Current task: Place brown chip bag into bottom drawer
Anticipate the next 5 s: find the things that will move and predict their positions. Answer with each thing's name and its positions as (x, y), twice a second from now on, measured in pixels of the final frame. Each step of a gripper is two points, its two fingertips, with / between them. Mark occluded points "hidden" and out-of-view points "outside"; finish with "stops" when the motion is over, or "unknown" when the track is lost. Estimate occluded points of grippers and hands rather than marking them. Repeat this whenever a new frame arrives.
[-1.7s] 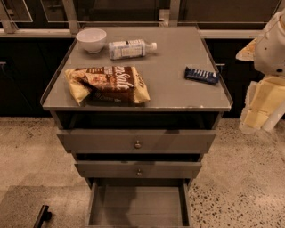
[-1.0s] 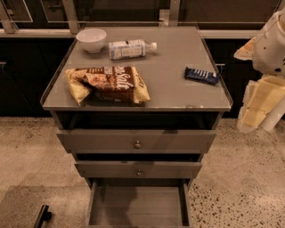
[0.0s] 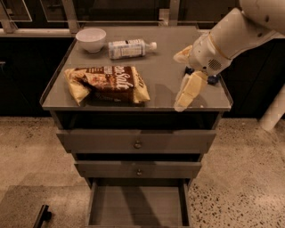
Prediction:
brown chip bag: (107, 85) (107, 85) (106, 84) (105, 84) (104, 83) (102, 84) (101, 85) (100, 86) (90, 85) (94, 94) (99, 103)
robot gripper: (179, 109)/(174, 58) (153, 103)/(149, 59) (134, 101)/(129, 61) (123, 100)/(118, 64) (121, 97)/(118, 68) (119, 96)/(119, 73) (117, 98)/(118, 78) (116, 95)/(118, 79) (107, 98)/(111, 82) (113, 110)/(117, 94) (118, 122)/(122, 106)

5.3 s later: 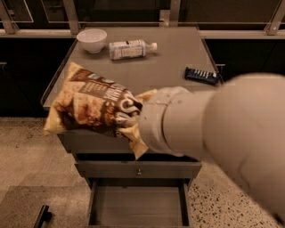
brown chip bag: (102, 109) (115, 119) (129, 128) (142, 138) (155, 148) (157, 164) (160, 169) (169, 182) (173, 194) (171, 199) (170, 201)
robot gripper: (121, 130)/(126, 114) (132, 141)/(139, 125) (144, 152)/(153, 137) (154, 161)/(165, 147) (162, 167)/(174, 156) (162, 181)/(173, 171) (164, 186)/(175, 176) (171, 198)/(182, 191) (173, 208)/(183, 203) (169, 213)/(180, 208) (169, 215)/(179, 210)

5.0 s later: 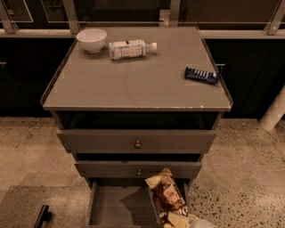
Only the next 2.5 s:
brown chip bag: (170, 201) (175, 205) (177, 208) (178, 209) stops
robot gripper: (169, 215)/(179, 210) (174, 215)/(182, 211) (177, 216)/(184, 214) (177, 217)/(185, 215) (177, 217)/(185, 215) (173, 216)/(187, 215)

